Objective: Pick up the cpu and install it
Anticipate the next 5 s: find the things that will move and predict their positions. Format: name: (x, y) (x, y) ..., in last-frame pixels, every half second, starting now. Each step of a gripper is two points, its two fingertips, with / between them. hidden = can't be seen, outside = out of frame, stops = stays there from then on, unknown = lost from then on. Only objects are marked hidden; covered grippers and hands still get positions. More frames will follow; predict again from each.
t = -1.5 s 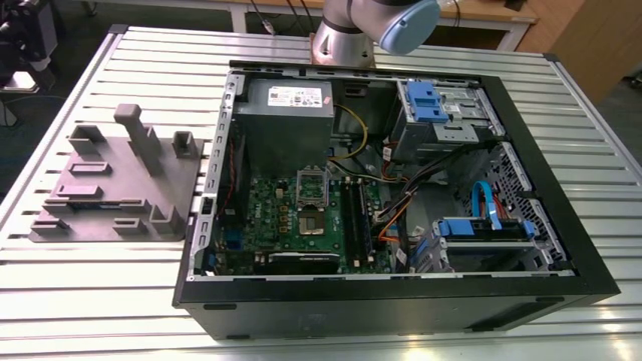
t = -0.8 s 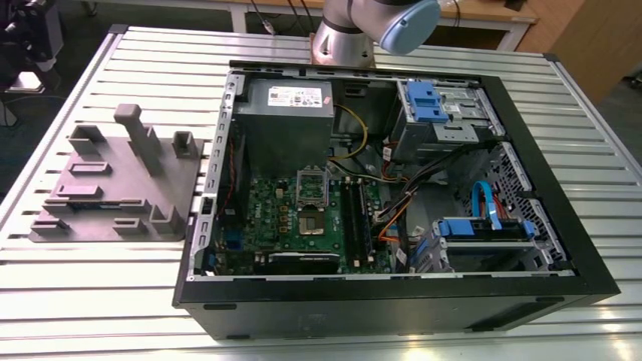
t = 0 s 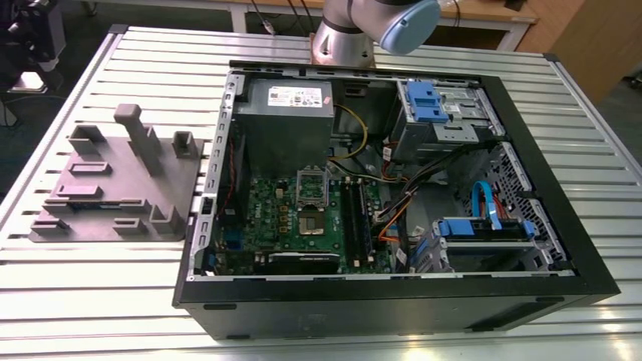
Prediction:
silver square CPU: (27, 81) (28, 82) (29, 82) (31, 82) (32, 82) (34, 82) (36, 82) (38, 82) (41, 82) (44, 82) (47, 82)
gripper: (55, 92)/(21, 91) (56, 92)/(22, 91) (57, 92)/(23, 91) (59, 92)/(24, 91) (59, 92)/(25, 91) (62, 92)/(27, 91) (64, 92)/(30, 92) (65, 92)/(30, 91) (66, 92)/(32, 92) (70, 92)/(36, 92) (73, 92)/(39, 92)

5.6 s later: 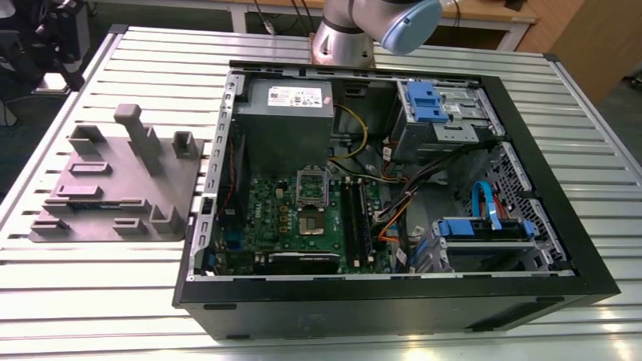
silver square CPU: (51, 83) (54, 83) (56, 83) (56, 83) (59, 83) (63, 83) (67, 83) (70, 83) (72, 83) (76, 83) (83, 83)
gripper: (77, 92)/(43, 92) (80, 93)/(46, 92) (82, 93)/(48, 92) (83, 93)/(49, 92) (85, 93)/(51, 92) (89, 93)/(55, 92) (94, 93)/(60, 92) (95, 93)/(61, 92) (96, 93)/(63, 92) (100, 93)/(66, 93) (108, 93)/(75, 93)

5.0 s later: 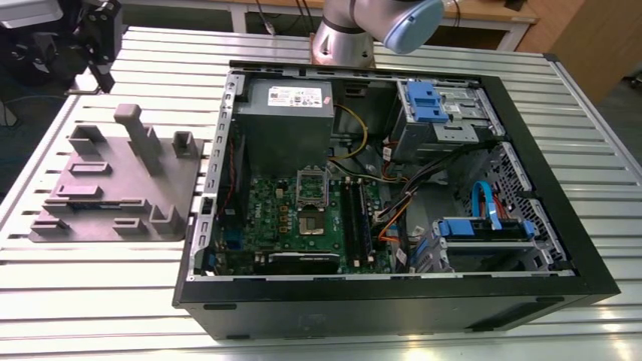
silver square CPU: (83, 83) (88, 83) (93, 83) (97, 84) (101, 84) (106, 84) (110, 84) stops
gripper: (108, 93)/(75, 93) (112, 93)/(78, 93) (116, 93)/(83, 93) (120, 94)/(87, 93) (124, 94)/(91, 93) (129, 94)/(96, 93) (133, 94)/(100, 93) stops

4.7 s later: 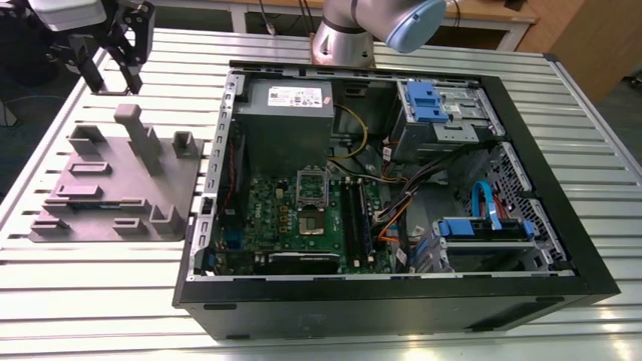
gripper: (136, 94)/(103, 93) (135, 92)/(102, 91) (134, 91)/(101, 91) (136, 91)/(103, 91) (138, 91)/(105, 91) (137, 92)/(104, 92) (137, 94)/(104, 94) (139, 94)/(106, 94) (142, 94)/(109, 94) (146, 94)/(113, 94) (149, 94)/(116, 94)

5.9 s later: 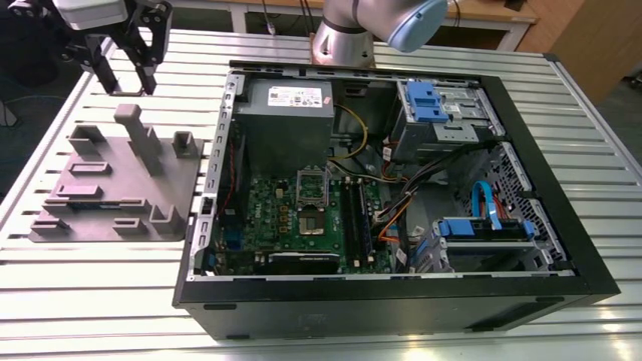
silver square CPU: (126, 85) (129, 85) (135, 85) (140, 85) (144, 85) (144, 85) (145, 86) (145, 88) (146, 90) (147, 91) (154, 93)
gripper: (150, 94)/(117, 94) (152, 95)/(119, 94) (157, 95)/(124, 94) (161, 95)/(128, 94) (166, 95)/(133, 94) (166, 95)/(133, 94) (166, 95)/(133, 94) (166, 97)/(133, 96) (164, 101)/(131, 100) (167, 101)/(134, 101) (175, 102)/(142, 101)

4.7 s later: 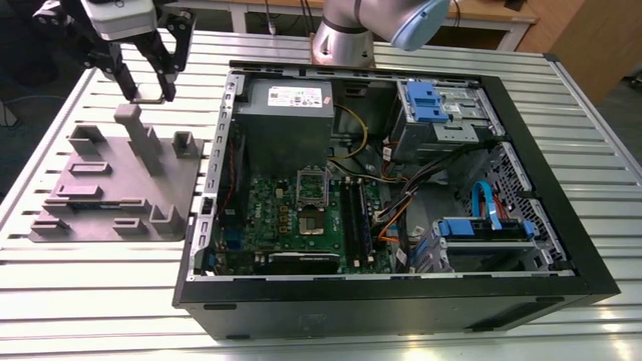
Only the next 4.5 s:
silver square CPU: (147, 92) (155, 93) (156, 93) (156, 93) (155, 97) (156, 100) (160, 101) (163, 101) (166, 101) (169, 100)
gripper: (170, 101)/(137, 101) (178, 102)/(144, 101) (178, 102)/(145, 101) (178, 102)/(145, 101) (177, 105)/(144, 105) (176, 109)/(142, 109) (181, 110)/(147, 109) (187, 109)/(154, 109) stops

